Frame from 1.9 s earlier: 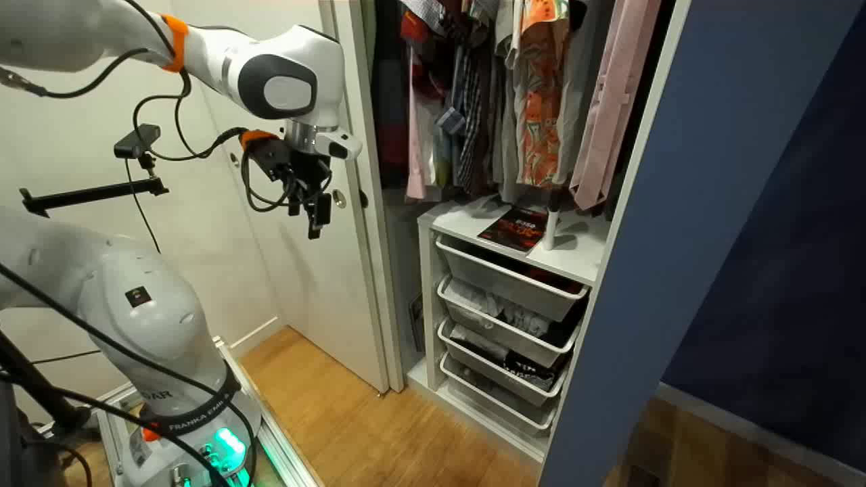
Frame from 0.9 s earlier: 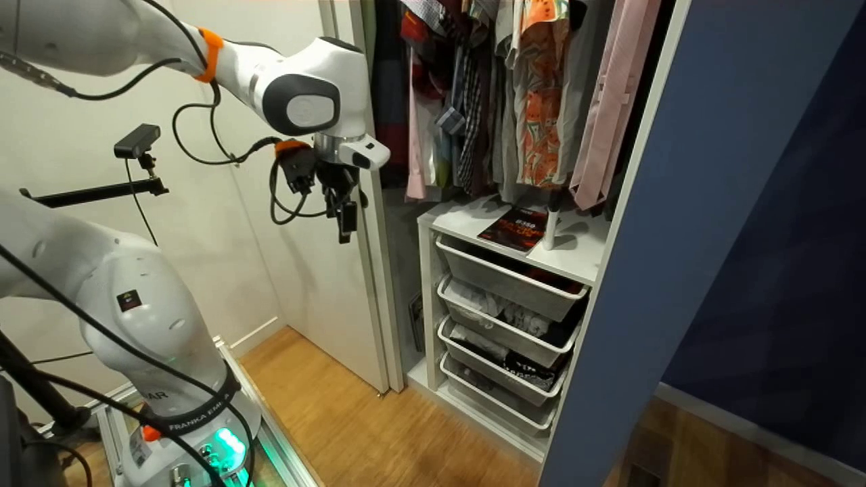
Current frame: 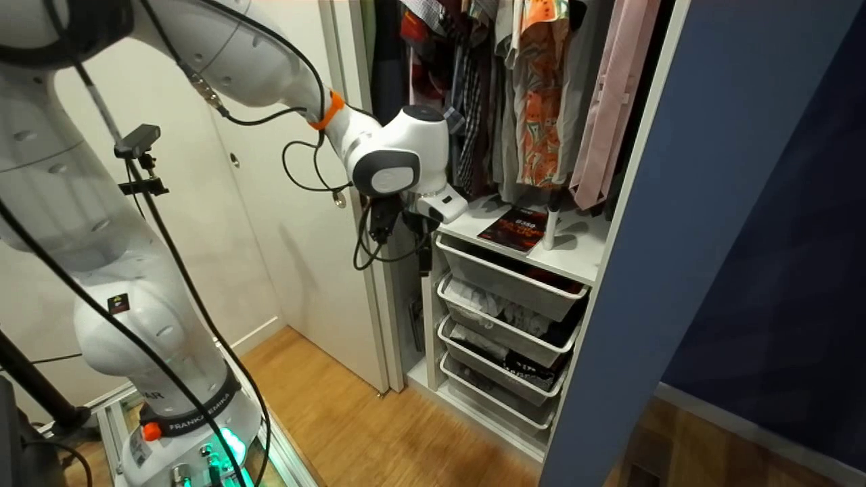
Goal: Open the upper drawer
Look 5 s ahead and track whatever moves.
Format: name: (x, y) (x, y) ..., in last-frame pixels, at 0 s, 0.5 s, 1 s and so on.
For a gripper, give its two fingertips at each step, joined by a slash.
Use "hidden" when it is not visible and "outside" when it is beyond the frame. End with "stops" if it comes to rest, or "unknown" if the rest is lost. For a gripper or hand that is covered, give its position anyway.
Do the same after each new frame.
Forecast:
gripper: (425, 275)/(421, 249) (444, 282)/(443, 255) (449, 281)/(448, 254) (462, 278)/(466, 252) (467, 284)/(476, 257) (467, 284)/(476, 257) (467, 285)/(477, 257) (467, 285)/(477, 257) (468, 285)/(478, 257) (465, 293)/(475, 265) (447, 315)/(459, 288)

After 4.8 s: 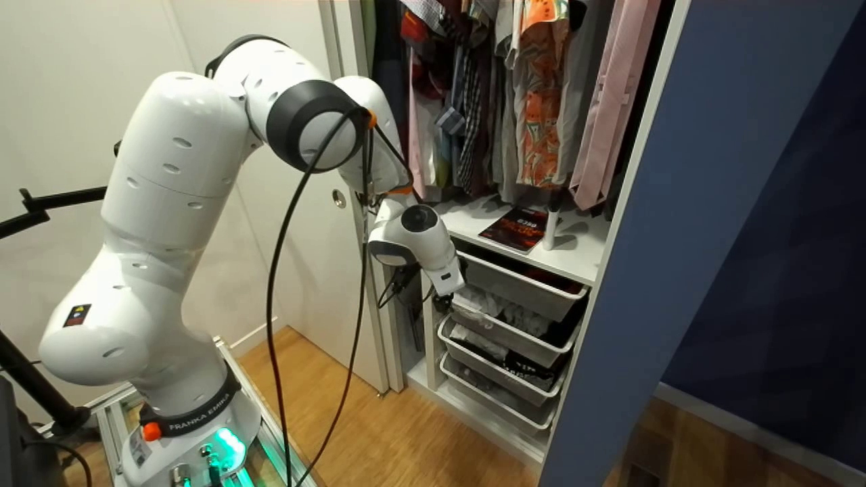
white plastic drawer with orange and dark clothes: (510, 279) (510, 279) (510, 279) (510, 279) (510, 279) (510, 279) (510, 279) (509, 281) (507, 284) (504, 289) (499, 295)
gripper: (452, 309)/(464, 282) (455, 315)/(465, 287) (476, 311)/(484, 281) (492, 313)/(500, 281) (500, 303)/(503, 271) (502, 302)/(504, 270) (501, 297)/(503, 265) (500, 302)/(504, 271) (488, 313)/(496, 284) (474, 325)/(486, 298) (460, 336)/(473, 310)

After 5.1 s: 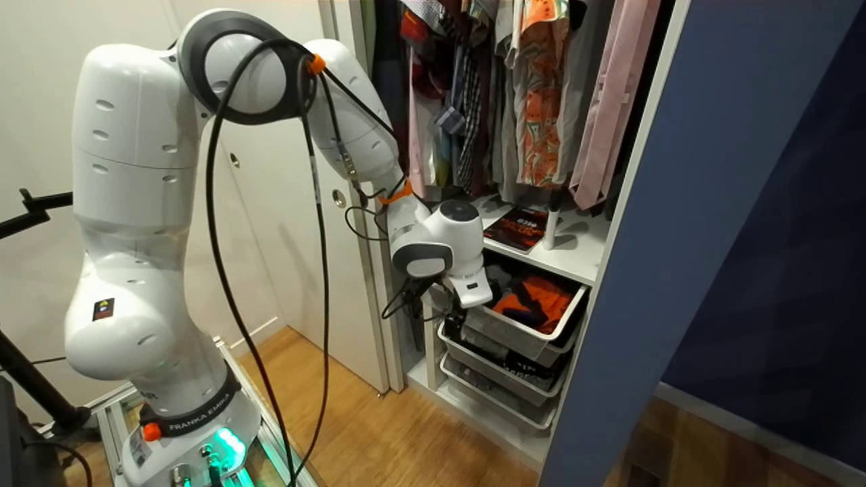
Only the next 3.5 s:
white plastic drawer with orange and dark clothes: (498, 296) (492, 303) (488, 307) (484, 310) stops
gripper: (458, 338)/(471, 311) (440, 344)/(454, 319) (432, 348)/(445, 324) (425, 350)/(437, 328) (421, 351)/(430, 330) (454, 321)/(456, 299) (461, 264)/(450, 245) (442, 239)/(420, 224)

